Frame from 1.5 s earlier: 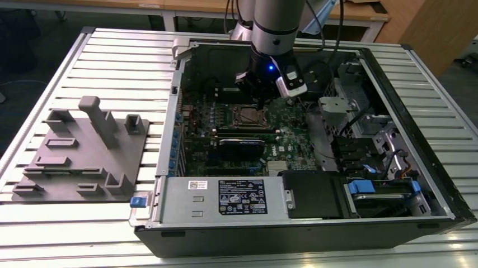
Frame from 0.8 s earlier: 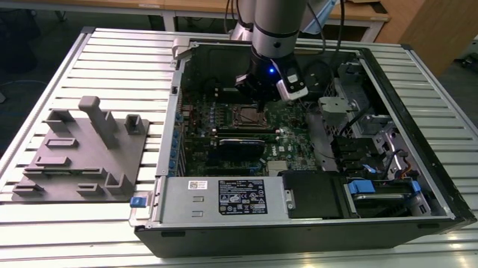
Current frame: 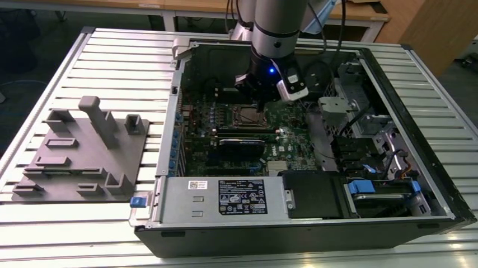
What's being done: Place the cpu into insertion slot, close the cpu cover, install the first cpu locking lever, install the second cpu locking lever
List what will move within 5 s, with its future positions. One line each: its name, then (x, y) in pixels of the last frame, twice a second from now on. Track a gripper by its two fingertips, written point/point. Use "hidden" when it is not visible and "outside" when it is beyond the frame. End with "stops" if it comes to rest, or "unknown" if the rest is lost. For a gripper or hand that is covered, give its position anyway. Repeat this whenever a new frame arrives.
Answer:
gripper: (259, 114)/(259, 114) (256, 114)/(256, 114) (253, 116)/(253, 116) (254, 120)/(253, 120) (254, 122)/(253, 122) (248, 123)/(248, 123) (244, 123)/(244, 123) stops

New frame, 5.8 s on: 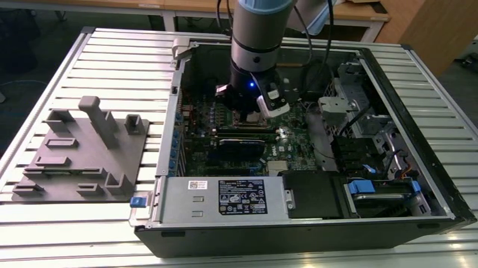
gripper: (243, 124)/(243, 124) (243, 125)/(242, 125) (242, 126)/(242, 126) (242, 127)/(241, 127) (240, 129)/(240, 129) (239, 130)/(239, 130) (238, 131)/(238, 131) (237, 132)/(236, 132) stops

